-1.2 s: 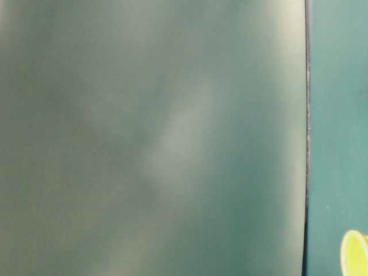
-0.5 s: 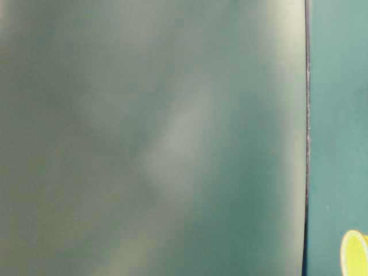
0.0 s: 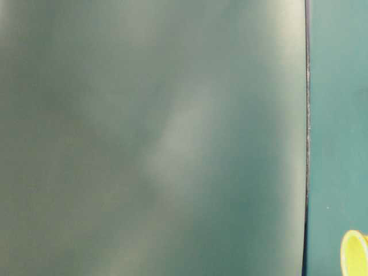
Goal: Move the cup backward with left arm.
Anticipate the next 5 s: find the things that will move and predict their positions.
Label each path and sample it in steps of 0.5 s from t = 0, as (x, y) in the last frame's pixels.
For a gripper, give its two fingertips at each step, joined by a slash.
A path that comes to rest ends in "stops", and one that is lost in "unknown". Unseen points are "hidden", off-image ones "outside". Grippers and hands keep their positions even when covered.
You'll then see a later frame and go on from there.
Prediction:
yellow plastic cup: (357, 256) (357, 256) (357, 256) (357, 255) (357, 254) (357, 253) (357, 251) (345, 234) (329, 221) (311, 208) (296, 205)
black robot gripper: outside outside outside outside outside (348, 260)/(367, 275) (353, 255)/(367, 275) (345, 235)/(367, 242) (326, 219)/(345, 222) (307, 203)/(322, 203) (294, 198)/(304, 197)

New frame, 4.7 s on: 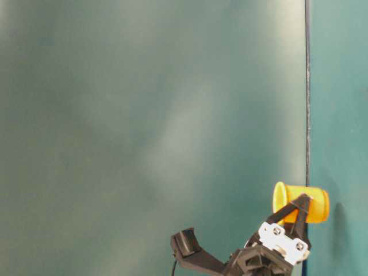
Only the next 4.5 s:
yellow plastic cup: (301, 204) (293, 207) (290, 208) (289, 208) (288, 209) stops
black robot gripper: (297, 197)/(309, 195) (291, 198)/(299, 198) (289, 199)/(295, 198) (288, 200)/(294, 199) (287, 200)/(293, 200) (288, 201)/(294, 200) (286, 200)/(292, 199) stops

